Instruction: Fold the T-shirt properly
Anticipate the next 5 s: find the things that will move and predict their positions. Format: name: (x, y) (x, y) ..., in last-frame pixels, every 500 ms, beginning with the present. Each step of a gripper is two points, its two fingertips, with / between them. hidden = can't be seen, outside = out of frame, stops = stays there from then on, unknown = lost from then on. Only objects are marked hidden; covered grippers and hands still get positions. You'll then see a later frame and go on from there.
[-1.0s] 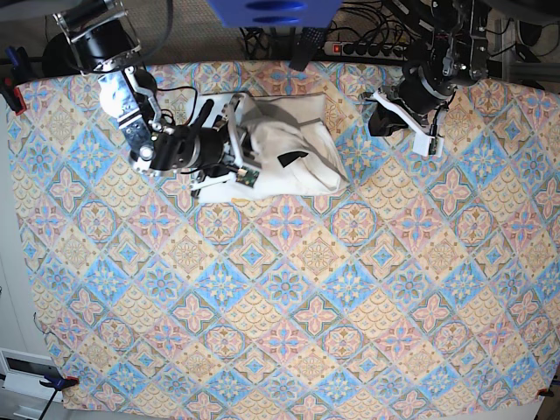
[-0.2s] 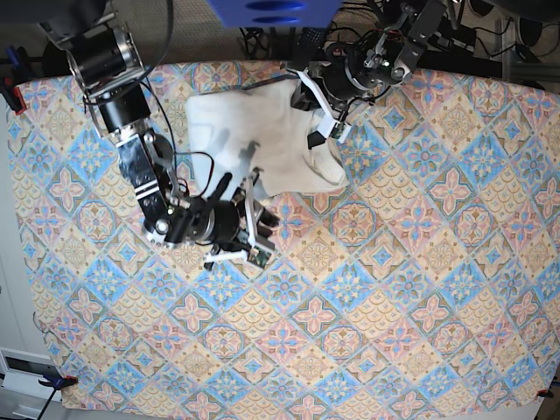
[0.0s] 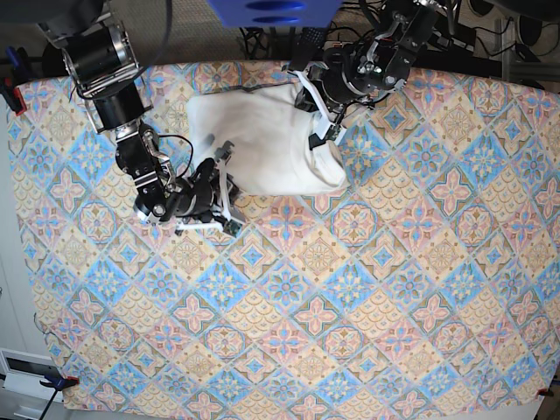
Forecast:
white T-shirt: (264, 141) (258, 143) (254, 171) (261, 186) (253, 195) (233, 198) (214, 202) (164, 213) stops
robot's left gripper: (300, 102)/(298, 101) (308, 138)/(306, 137) (298, 191)/(296, 189) (321, 231)/(319, 230) (424, 189)/(422, 190) (420, 181)/(417, 181) (420, 180)/(418, 181) (420, 180)/(417, 180) (428, 154)/(425, 154) (459, 79)/(457, 79) (446, 7)/(444, 7)
robot's right gripper: (231, 191)/(225, 199) (209, 172)/(205, 180) (187, 144)/(182, 152) (198, 142)/(193, 151) (300, 164)/(298, 167) (309, 175)/(307, 178) (268, 194)/(265, 196) (213, 221)/(210, 222) (164, 196)/(161, 198) (102, 66)/(101, 66) outside

